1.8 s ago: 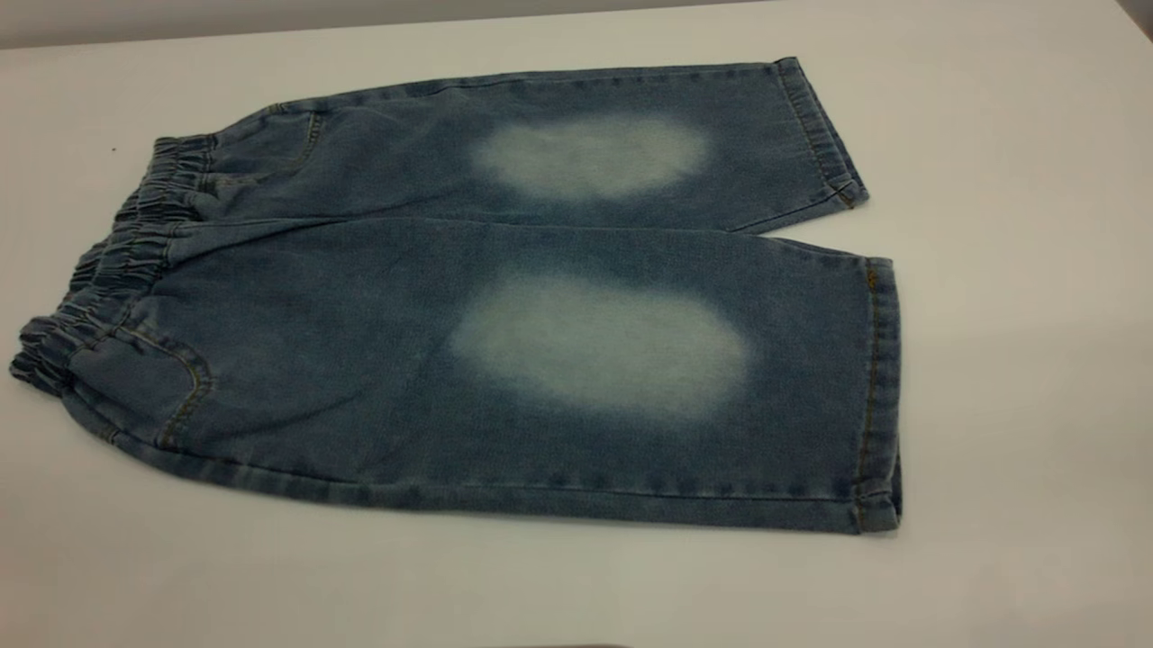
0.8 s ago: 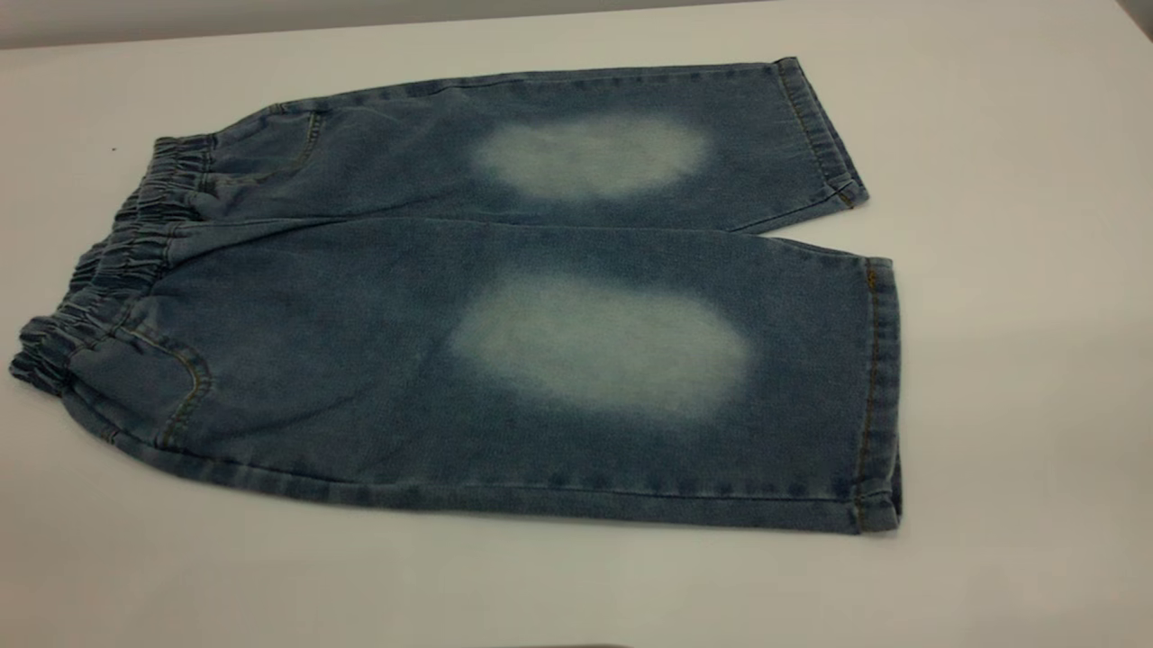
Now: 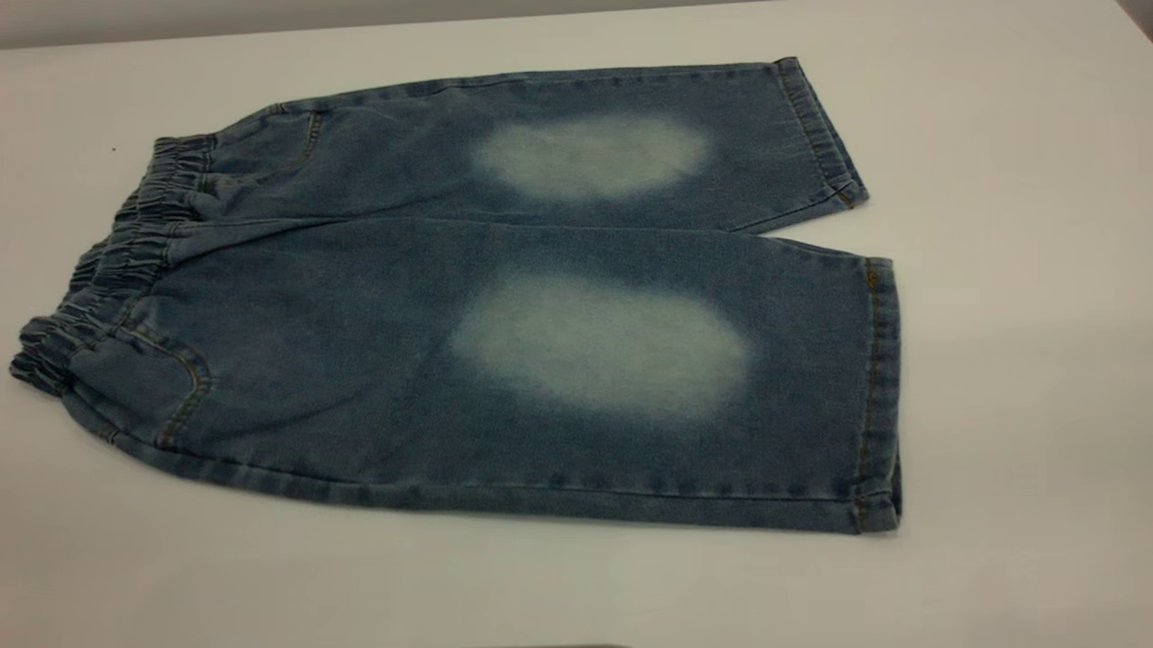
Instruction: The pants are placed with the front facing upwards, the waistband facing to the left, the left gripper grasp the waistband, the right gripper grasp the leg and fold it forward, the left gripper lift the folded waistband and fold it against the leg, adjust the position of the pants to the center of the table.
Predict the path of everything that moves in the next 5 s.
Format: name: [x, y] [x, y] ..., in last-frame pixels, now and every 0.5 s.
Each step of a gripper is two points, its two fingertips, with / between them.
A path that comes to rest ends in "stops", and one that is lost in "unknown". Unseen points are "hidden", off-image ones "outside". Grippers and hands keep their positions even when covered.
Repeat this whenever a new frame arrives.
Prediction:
blue denim pants: [494, 301] [494, 301] [494, 301] [494, 301] [494, 301] [490, 306] [491, 304] [493, 302] [493, 299] [489, 295] [453, 273]
left gripper: outside outside outside [51, 320]/[0, 363] [119, 357]/[7, 395] [105, 376]/[73, 389] [112, 330]/[87, 338] [119, 282]/[99, 286] [122, 262]/[104, 264] [122, 263]/[104, 265] [106, 253]/[89, 255]
right gripper: outside outside outside [1077, 121]/[1151, 191] [1077, 115]/[1151, 187] [1065, 167]/[1151, 241] [966, 307]/[1060, 379] [863, 450]/[963, 521] [799, 486]/[902, 549] [778, 442]/[859, 479] [721, 318]/[750, 341]

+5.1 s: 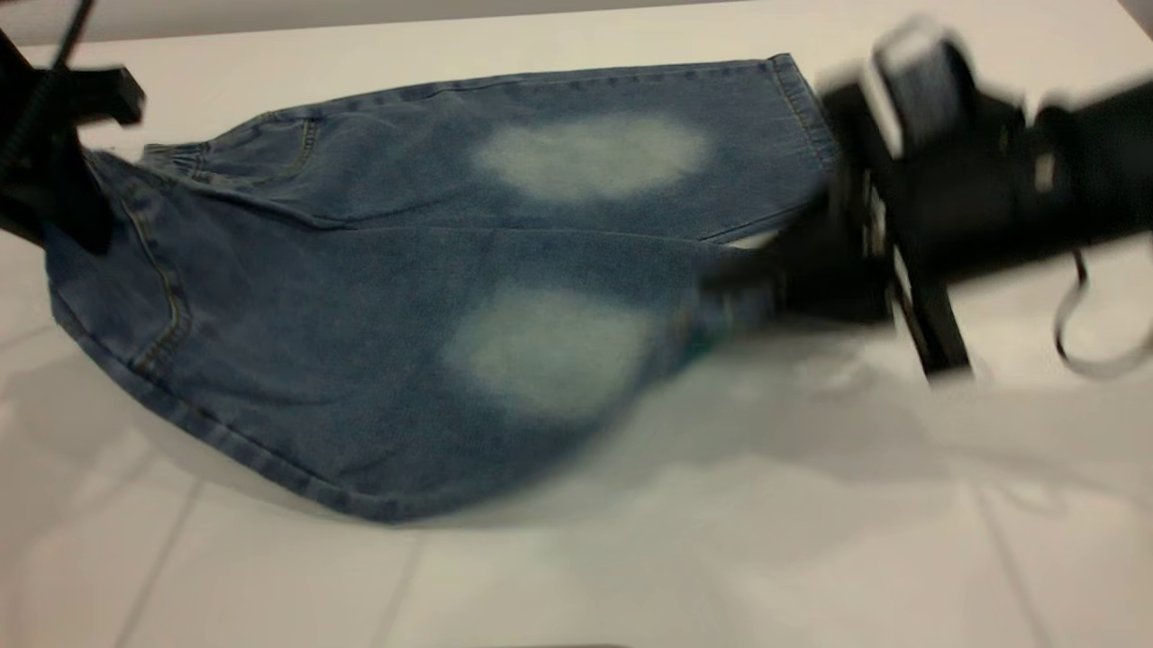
blue denim pants: [443, 266] [461, 206] [468, 175] [474, 153] [474, 153] [464, 153] [455, 148] [447, 143] stops
left gripper: [101, 250]/[85, 252] [138, 147]/[124, 158] [167, 124]/[154, 137] [204, 105]/[191, 121] [213, 113]/[198, 133] [209, 106]/[189, 140] [209, 76]/[144, 149] [189, 25]/[121, 79] [189, 72]/[121, 123] [132, 171]/[61, 234] [149, 205]/[80, 265]
right gripper: [703, 283]/[721, 306] [718, 71]/[732, 96] [729, 52]/[741, 74] [731, 44]/[742, 64] [771, 63]/[775, 81] [761, 41]/[765, 65] [731, 19]/[741, 72] [703, 0]/[707, 62] [687, 0]/[686, 51] stops

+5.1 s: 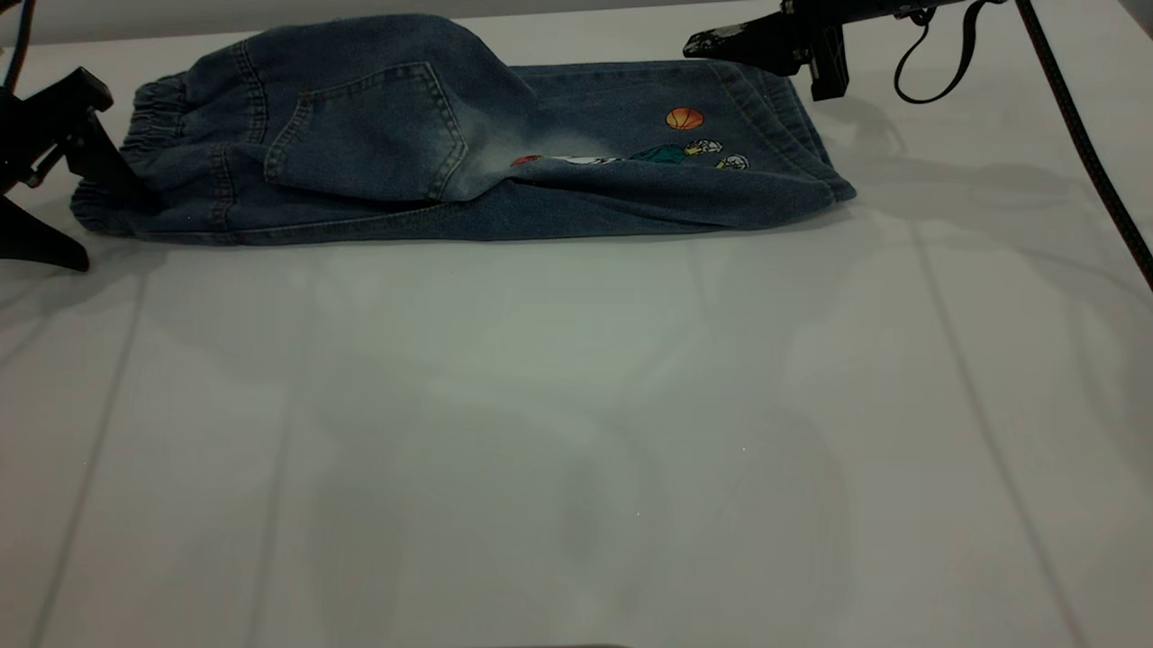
blue denim pants: [445, 140] [447, 139] [452, 137] [454, 135] [471, 133] [482, 126] [519, 126] [554, 136] [589, 164] [591, 174] [592, 173]
left gripper: [155, 207]/[86, 266] [164, 176]/[104, 232] [180, 173]/[137, 230] [161, 175]/[146, 192] [125, 40]/[111, 56] outside outside outside [659, 52]/[644, 62] [717, 101]/[699, 108] outside
right gripper: [685, 0]/[685, 49] [688, 0]/[688, 52] [690, 0]/[690, 52] [647, 0]/[659, 47] [505, 73]/[554, 123] [416, 162]/[472, 192] [494, 53]/[553, 86] outside outside outside outside

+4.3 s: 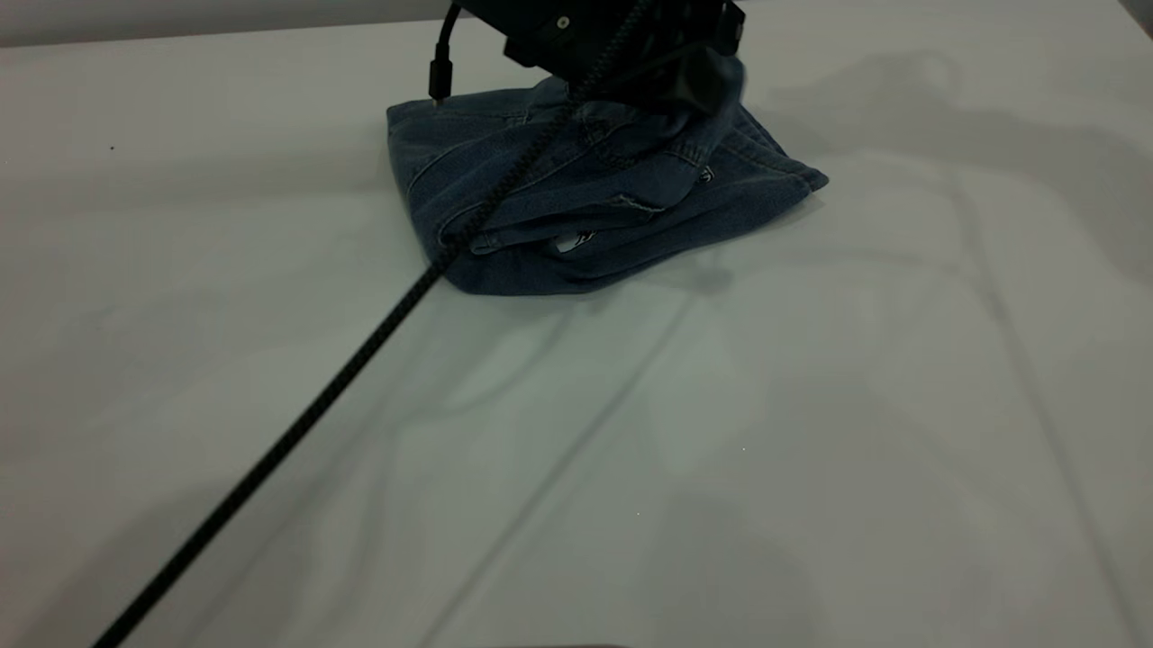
blue denim pants: [591, 175] [592, 173] [592, 172] [593, 171] [602, 184] [594, 207] [589, 221] stops
right gripper: outside outside outside [608, 138]/[675, 105] [631, 194]/[704, 169] [626, 190]/[701, 180] [623, 187]/[699, 187] outside outside outside outside

